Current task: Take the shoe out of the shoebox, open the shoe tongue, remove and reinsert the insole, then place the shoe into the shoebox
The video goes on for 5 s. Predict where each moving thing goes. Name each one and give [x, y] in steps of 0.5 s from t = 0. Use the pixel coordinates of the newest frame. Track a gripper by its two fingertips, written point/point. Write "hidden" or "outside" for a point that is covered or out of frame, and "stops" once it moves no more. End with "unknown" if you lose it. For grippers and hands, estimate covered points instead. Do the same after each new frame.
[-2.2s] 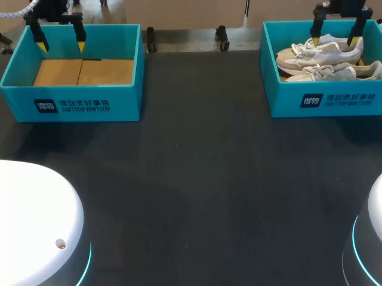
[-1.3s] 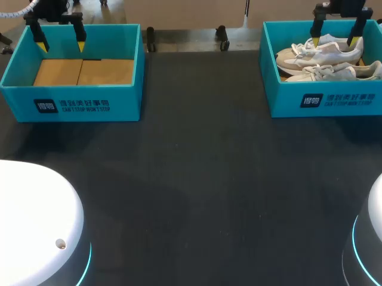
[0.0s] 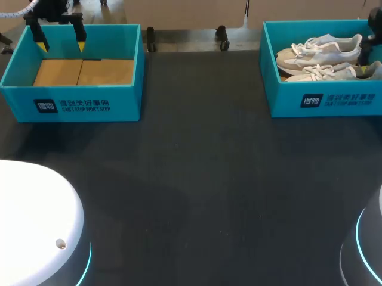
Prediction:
white sneaker: [335, 78] [335, 78] [337, 77] [337, 77] [337, 78] [337, 78] [335, 78] [332, 78] [332, 79] [334, 74] [339, 62]
robot's right gripper: [364, 71]/outside [367, 73]/outside [365, 75]/outside [363, 80]/outside [360, 85]/outside [361, 84]/outside [367, 84]/outside [366, 83]/[379, 81] [363, 81]/outside [369, 82]/[378, 81] [380, 68]/outside

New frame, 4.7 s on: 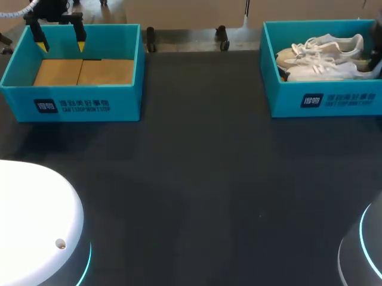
white sneaker: [335, 71] [343, 55] [350, 39] [350, 32] [340, 50] [325, 76] [311, 99] [292, 122] [255, 152] [217, 176] [191, 192]
robot's right gripper: [374, 77]/[377, 76] outside outside outside outside outside outside [348, 135]/[353, 135] [332, 142]/[337, 142] [277, 173]/[282, 172] [251, 185]/[255, 185]

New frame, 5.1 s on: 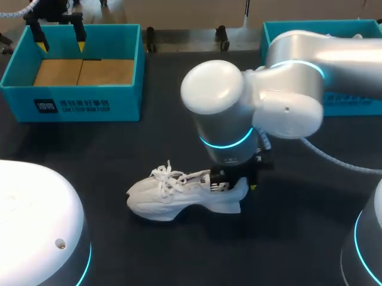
robot's right gripper: [247, 187]/[251, 187] [240, 190]/[244, 189] [239, 193]/[244, 192] [222, 187]/[252, 186] [235, 180]/[269, 171] [244, 187]/[269, 168] [256, 187]/[265, 163] [270, 195]/[260, 168] [265, 206]/[254, 175] [269, 204]/[261, 172] [286, 212]/[278, 182]

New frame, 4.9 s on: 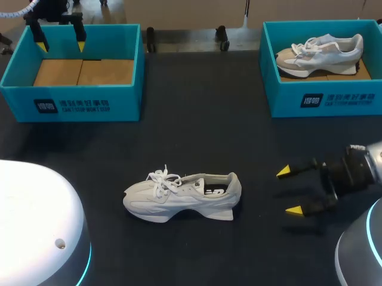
robot's right gripper: [286, 210]/[278, 180] [285, 212]/[278, 181] [278, 216]/[276, 186] [255, 218]/[256, 189] [241, 212]/[242, 184] [230, 212]/[231, 184] [224, 209]/[224, 180] [220, 210]/[220, 182] [216, 211]/[216, 183] [214, 209]/[214, 186] [213, 210]/[213, 186]

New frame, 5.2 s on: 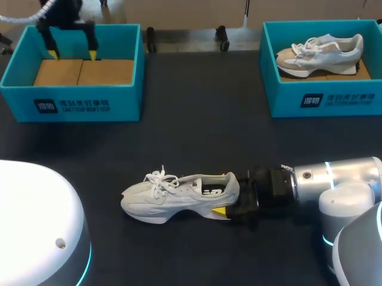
robot's left gripper: [60, 58]/[91, 58] [83, 81]/[115, 79] [97, 95]/[131, 96] [132, 140]/[168, 145] [138, 143]/[174, 149] [160, 166]/[195, 173] [174, 177]/[207, 185] [171, 181]/[201, 191] [162, 184]/[193, 194] [163, 184]/[187, 192] [161, 180]/[179, 185]

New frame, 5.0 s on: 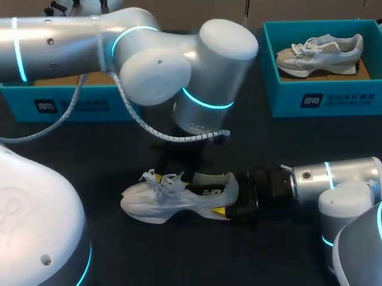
robot's left gripper: [161, 180]/[179, 185] [164, 182]/[168, 183] [145, 189]/[147, 190] [133, 199]/[137, 199] [120, 188]/[148, 187] [133, 156]/[158, 163] [158, 160]/[160, 162] [170, 156]/[171, 156] [194, 178]/[194, 179] [198, 187]/[198, 188] [200, 185]/[200, 186]

